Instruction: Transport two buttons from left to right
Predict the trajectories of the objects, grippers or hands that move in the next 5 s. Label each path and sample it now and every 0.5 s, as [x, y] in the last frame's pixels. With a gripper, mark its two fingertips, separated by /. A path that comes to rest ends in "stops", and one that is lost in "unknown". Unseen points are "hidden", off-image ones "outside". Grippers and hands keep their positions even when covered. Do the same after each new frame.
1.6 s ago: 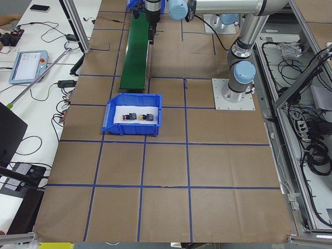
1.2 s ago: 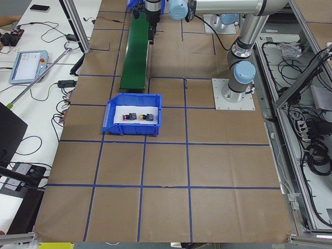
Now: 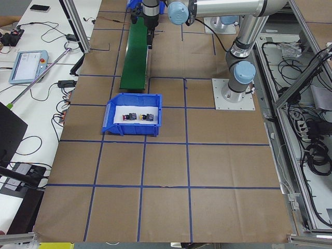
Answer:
yellow push button: [147, 117] [147, 117] [147, 117] [147, 117] [147, 117] [147, 117] [147, 117] [147, 116] [146, 113] [145, 110] [143, 103]
robot's left gripper: [150, 49]/[152, 39] [147, 73]/[149, 61] [146, 97]/[148, 83] [144, 107]/[145, 94] [145, 113]/[146, 100] [147, 118]/[148, 105] [148, 120]/[149, 108] [147, 122]/[148, 110] [148, 120]/[149, 112] [147, 116]/[147, 110] [145, 107]/[146, 101]

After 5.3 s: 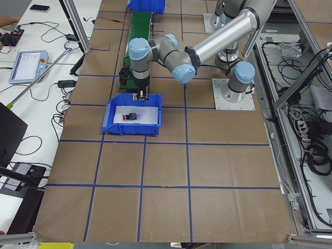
yellow push button: [141, 97] [139, 85] [137, 74] [135, 63] [136, 67] [136, 66] [136, 64] [136, 62] hidden hidden hidden
robot's left gripper: [143, 101]/[144, 95] [137, 80]/[138, 74] [136, 65]/[136, 60] [137, 67]/[137, 63] [138, 71]/[138, 67] [134, 70]/[135, 60] [132, 56]/[133, 46] [128, 59]/[128, 48] [125, 82]/[126, 69] [127, 102]/[128, 89] [127, 109]/[128, 96]

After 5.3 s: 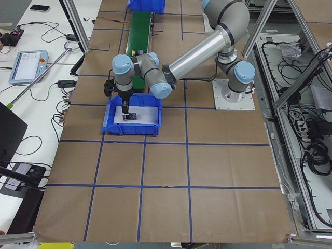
yellow push button: [137, 53] [138, 51] [138, 49] [138, 46] [139, 45] hidden hidden hidden hidden hidden hidden
red push button: [130, 117] [130, 117] [130, 117] [130, 117] [130, 115] [129, 107] [129, 98] [129, 85] [131, 68] [132, 60] [132, 63]
robot's left gripper: [127, 113]/[128, 100] [129, 117]/[130, 104] [129, 119]/[130, 106] [129, 121]/[130, 109] [129, 120]/[130, 111] [127, 115]/[128, 110] [129, 103]/[130, 97] [127, 90]/[127, 85] [128, 69]/[129, 64] [132, 62]/[132, 58] [133, 68]/[133, 64]
robot's right gripper: outside outside outside outside outside outside [154, 1]/outside [146, 8]/[147, 2] [141, 10]/[143, 3] stops

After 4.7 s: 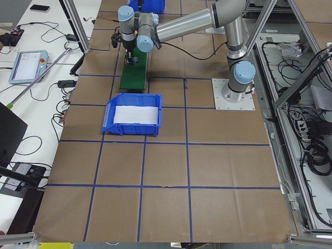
red push button: [132, 61] [133, 64] [134, 67] [134, 66] [134, 65] [134, 62] [135, 60] [135, 57] [135, 55] [136, 53] [136, 51]
robot's left gripper: [132, 64]/[132, 60] [133, 69]/[134, 65] [133, 71]/[134, 67] [131, 71]/[133, 62] [129, 60]/[132, 50] [140, 46]/[142, 36] [148, 43]/[150, 33] [150, 45]/[152, 34] stops
robot's right gripper: [140, 10]/[142, 4] [140, 11]/[142, 5] [139, 12]/[141, 6] [139, 13]/[141, 7] [138, 18]/[141, 12] [138, 22]/[140, 16] [139, 24]/[140, 20] [138, 9]/[139, 7] outside outside outside

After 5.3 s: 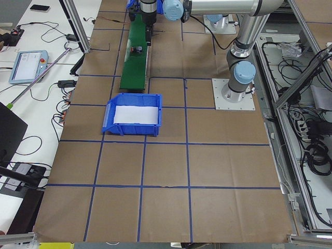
red push button: [136, 50] [136, 48] [137, 45] [137, 43] [138, 41] [138, 39] [138, 37] [138, 35] [138, 33] [139, 31] [139, 29]
robot's right gripper: [153, 1]/outside [154, 3]/[154, 1] [153, 2]/outside outside outside outside outside outside outside [141, 3]/outside [139, 12]/[140, 5]

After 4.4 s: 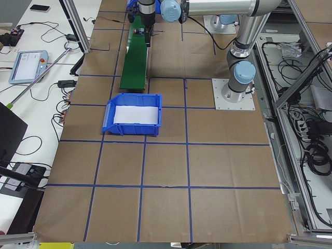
red push button: [139, 31] [139, 29] [139, 28] [140, 26] [140, 25] hidden hidden hidden hidden hidden hidden
robot's right gripper: [142, 1]/outside [139, 10]/[140, 3] [140, 16]/[141, 9] [140, 21]/[141, 15] [140, 26]/[141, 20] [140, 27]/[141, 22] [139, 16]/[140, 14] outside outside outside outside

